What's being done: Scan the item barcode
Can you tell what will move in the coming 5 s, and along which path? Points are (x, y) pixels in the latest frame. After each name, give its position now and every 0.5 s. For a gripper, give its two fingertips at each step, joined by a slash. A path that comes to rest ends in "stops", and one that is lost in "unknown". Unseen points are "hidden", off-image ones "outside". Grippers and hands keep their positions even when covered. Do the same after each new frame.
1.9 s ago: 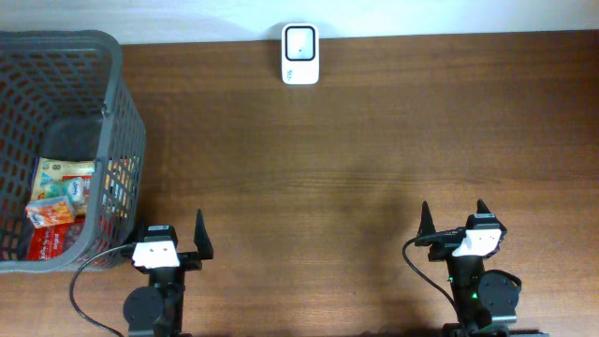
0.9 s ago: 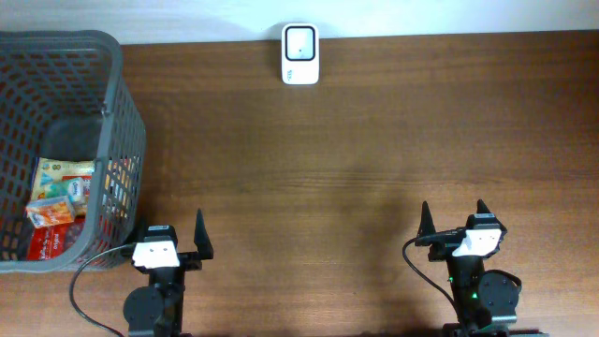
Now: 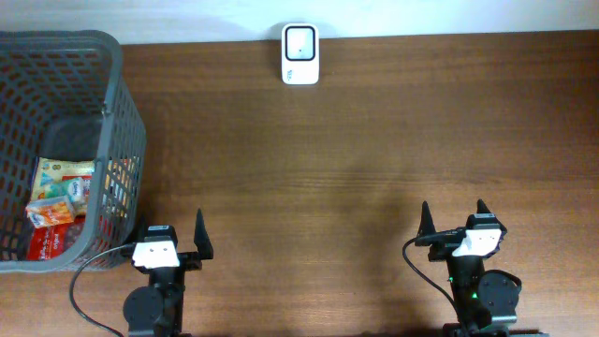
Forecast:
orange tissue pack: (51, 212) (51, 212) (51, 212) hidden (51, 212) (51, 212) (52, 210) (168, 62) (318, 174) (327, 183) (328, 184)
left gripper: (142, 212)/(199, 209) (168, 197)/(226, 213) (162, 191)/(231, 228) (118, 71)/(195, 92) outside (49, 200)/(67, 183) (52, 217)/(66, 198) (157, 51)/(174, 82) (309, 178)/(328, 182) (168, 41)/(182, 77) (97, 112)/(112, 122)

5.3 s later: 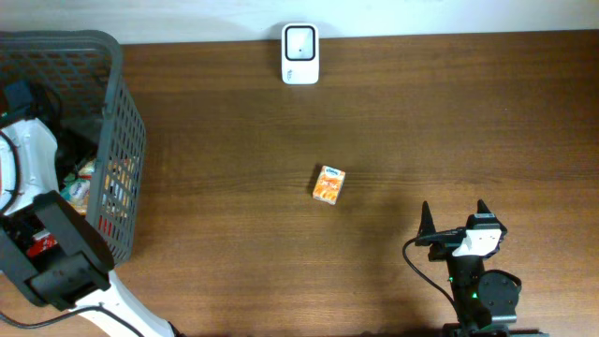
teal tissue pack: (71, 190) (58, 182) (107, 176) (248, 173) (362, 170) (368, 174) stops
left gripper: (64, 185)/(82, 172) (51, 178)/(67, 168) (99, 174)/(116, 167) (239, 175)/(259, 173) (338, 157)/(359, 164) (273, 65)/(281, 100) (109, 47)/(127, 85) (63, 135)/(84, 141) (59, 203)/(79, 188) (62, 218)/(77, 207) (59, 223)/(73, 215)

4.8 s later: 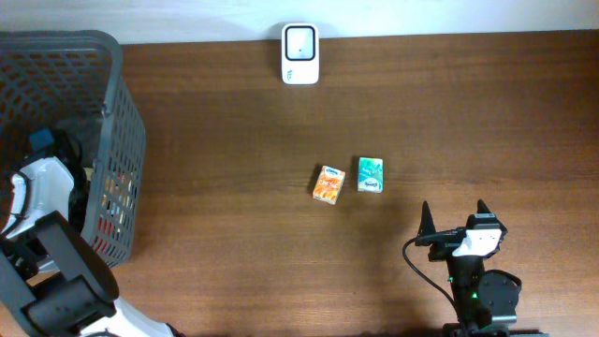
red candy bag: hidden hidden hidden (100, 131) (225, 91) (283, 153) (297, 161) (302, 164) stops
pale yellow snack bag: (79, 192) (79, 192) (79, 192) (79, 192) (79, 192) (79, 192) (79, 192) (79, 192) (79, 192) (76, 190) (67, 139)
left gripper: (60, 223)/(75, 213) (59, 223)/(71, 217) (45, 201)/(57, 196) (89, 117)/(100, 121) (220, 80)/(231, 94) (258, 113)/(268, 124) (216, 43)/(222, 80) (131, 78)/(144, 95) (46, 171)/(72, 150) (62, 191)/(81, 177) (65, 148)/(74, 147)

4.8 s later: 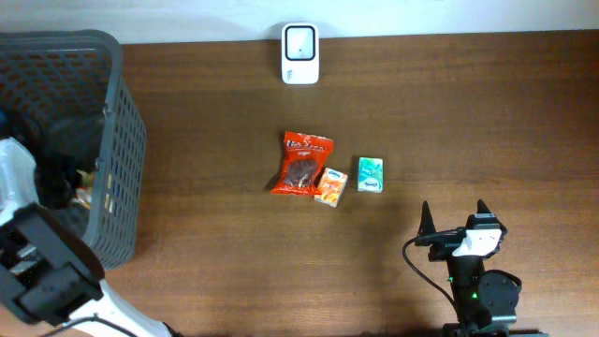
teal tissue pack: (371, 175) (371, 175) (371, 175) (371, 175) (371, 175) (371, 175) (371, 175) (371, 175) (373, 179) (377, 185) (378, 186)
pale yellow snack bag: (73, 187) (58, 67) (285, 77) (354, 140) (354, 138) (354, 137) (354, 137) (354, 137) (355, 140) (355, 146) (350, 147)
left gripper: (66, 191)/(77, 182) (64, 84)/(71, 95) (271, 82)/(271, 99) (347, 145)/(356, 148) (255, 77)/(264, 107) (144, 43)/(160, 84) (43, 61)/(70, 92) (17, 75)/(47, 101) stops
right gripper: (425, 201)/(480, 199) (425, 201)/(480, 199) (425, 201)/(480, 199) (425, 201)/(480, 199) (425, 201)/(480, 199) (426, 199)/(481, 198) (430, 200)/(490, 184) (405, 166)/(443, 139) (359, 127)/(371, 121) (352, 152)/(387, 157) (339, 145)/(374, 149)

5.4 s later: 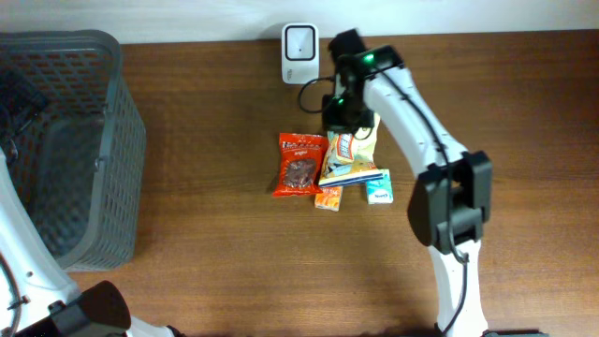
pale yellow snack bag: (352, 148) (355, 148) (359, 146) (359, 146) (359, 147) (359, 148) (366, 141) (374, 132) (401, 122) (359, 117) (368, 115)
right gripper: (328, 130)/(365, 131) (338, 138)/(368, 141) (354, 125)/(385, 128) (360, 118)/(393, 120) (357, 122)/(390, 126) (354, 126)/(386, 131) (369, 119)/(391, 125) (387, 110)/(399, 115) (403, 102)/(414, 106) (351, 119)/(377, 125) (354, 107)/(388, 125)

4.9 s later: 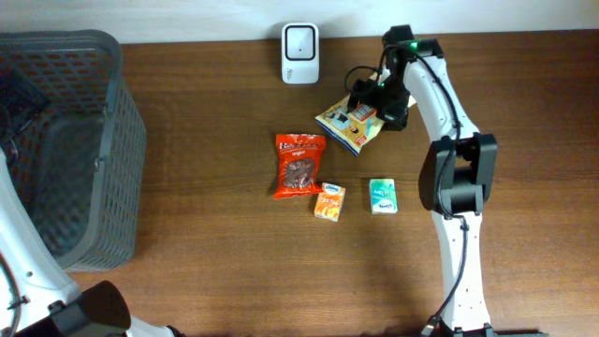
pale yellow snack bag: (363, 113) (389, 123) (416, 134) (434, 142) (438, 147) (383, 126) (355, 111) (410, 126) (418, 136) stops
right gripper: (352, 106)/(386, 125) (363, 110)/(397, 123) (374, 115)/(407, 120) (386, 131)/(416, 128) (401, 142)/(421, 143) (364, 116)/(376, 114) (357, 101)/(361, 96) (429, 118)/(434, 107) (429, 123)/(444, 114) (368, 136)/(398, 139) (306, 151)/(335, 150)

